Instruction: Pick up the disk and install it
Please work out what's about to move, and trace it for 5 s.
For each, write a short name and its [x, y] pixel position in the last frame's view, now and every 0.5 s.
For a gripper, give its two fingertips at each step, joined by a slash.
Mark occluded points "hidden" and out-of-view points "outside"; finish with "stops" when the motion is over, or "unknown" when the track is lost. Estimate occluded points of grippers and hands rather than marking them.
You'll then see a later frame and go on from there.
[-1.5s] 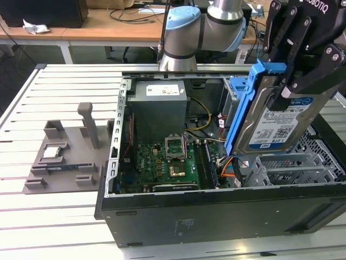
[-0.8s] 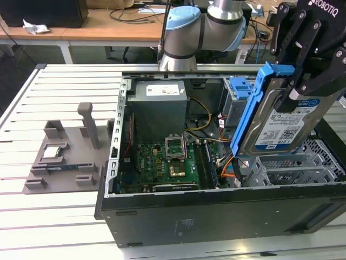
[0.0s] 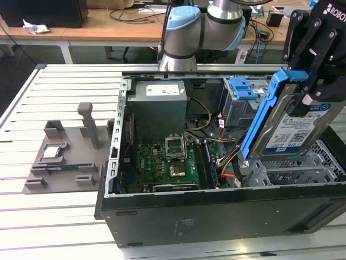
hard disk in blue caddy: [298, 115] [307, 118] [316, 120] [321, 121] [323, 121] [323, 121] [322, 123] [321, 124] [320, 124] [319, 125] [315, 129]
gripper: [284, 97]/[293, 111] [294, 100]/[304, 113] [303, 102]/[313, 116] [309, 103]/[320, 116] [309, 103]/[320, 116] [309, 103]/[320, 116] [308, 105]/[318, 118] [306, 107]/[316, 120] [306, 108]/[315, 121] [304, 108]/[313, 121] [301, 113]/[309, 126]

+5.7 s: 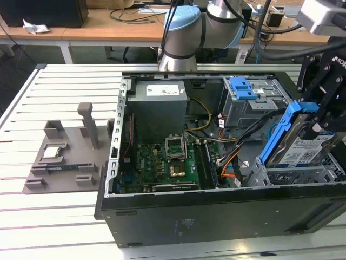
hard disk in blue caddy: [309, 136] [305, 142] [303, 145] [302, 145] [301, 146] [298, 152] [280, 177] stops
gripper: [295, 123]/[302, 135] [291, 129]/[298, 141] [289, 132]/[296, 144] [288, 133]/[295, 145] [288, 133]/[295, 146] [287, 132]/[296, 147] [287, 130]/[297, 149] [290, 137]/[292, 142] [291, 139]/[291, 140] [291, 139]/[291, 140] [299, 138]/[299, 139]

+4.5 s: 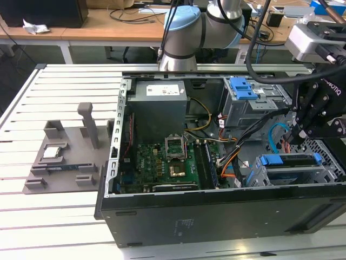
gripper: [291, 139]/[291, 140] [299, 138]/[299, 139] [311, 136]/[311, 136] [309, 132]/[310, 132] [306, 124]/[306, 124] [303, 124]/[303, 125] [302, 124]/[303, 125] [300, 120]/[306, 129] [298, 120]/[304, 130] [298, 124]/[305, 133] [298, 128]/[305, 138]

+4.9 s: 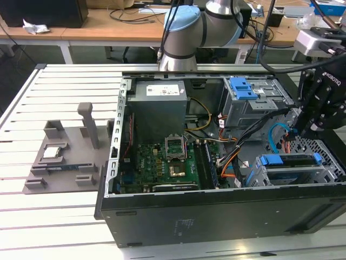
red and orange power cable with black plug: [290, 139] [291, 140] [292, 140] [293, 141] [293, 142] [293, 144] [293, 146] stops
gripper: [298, 127]/[305, 136] [301, 132]/[308, 142] [301, 133]/[308, 142] [304, 137]/[306, 139] [305, 139]/[307, 142] [305, 145]/[307, 147] [302, 148]/[304, 151] [301, 149]/[303, 152] [301, 150]/[303, 153] [300, 152]/[302, 154] [299, 150]/[302, 156]

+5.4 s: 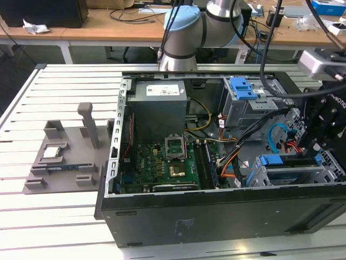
gripper: [302, 143]/[308, 152] [310, 137]/[312, 140] [315, 133]/[315, 133] [315, 133]/[315, 133] [311, 128]/[319, 138] [304, 127]/[313, 137] [294, 128]/[302, 138] [291, 125]/[299, 135] [288, 128]/[296, 138] [285, 131]/[292, 141] [286, 133]/[290, 139]

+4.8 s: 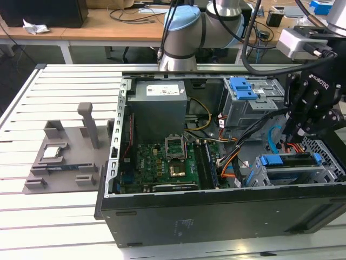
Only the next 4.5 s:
blue SATA data cable: [276, 135] [276, 135] [277, 136] [279, 139] [281, 141] stops
gripper: [285, 131]/[292, 141] [287, 135]/[289, 137] [289, 138]/[290, 140] [290, 145]/[292, 148] [292, 148]/[294, 150] [293, 149]/[295, 152] [293, 151]/[294, 153] [292, 153]/[294, 155] [292, 152]/[295, 156] [296, 144]/[301, 150]

